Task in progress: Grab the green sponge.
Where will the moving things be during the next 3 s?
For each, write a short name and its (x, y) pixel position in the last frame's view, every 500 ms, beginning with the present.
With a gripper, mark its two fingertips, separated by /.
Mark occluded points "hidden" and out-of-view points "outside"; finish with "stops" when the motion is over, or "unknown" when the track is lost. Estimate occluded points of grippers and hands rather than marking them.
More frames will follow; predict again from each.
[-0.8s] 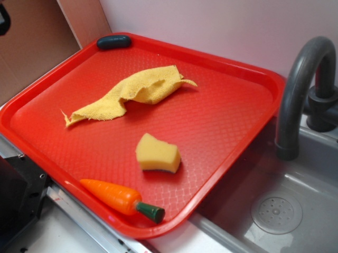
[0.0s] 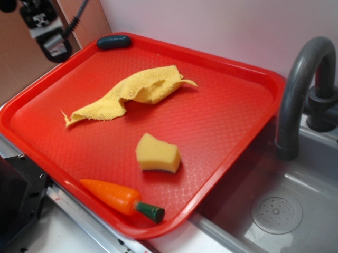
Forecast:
yellow sponge with green backing: (158, 154) (158, 154) (158, 154) (158, 154) (159, 157) (130, 92) (113, 52)
robot's right gripper: (56, 26)/(67, 51) (133, 68)/(116, 99) (155, 113)/(138, 149) (176, 143)/(162, 183) (180, 157)/(170, 185) (166, 115)/(162, 133) (101, 20)/(110, 33)

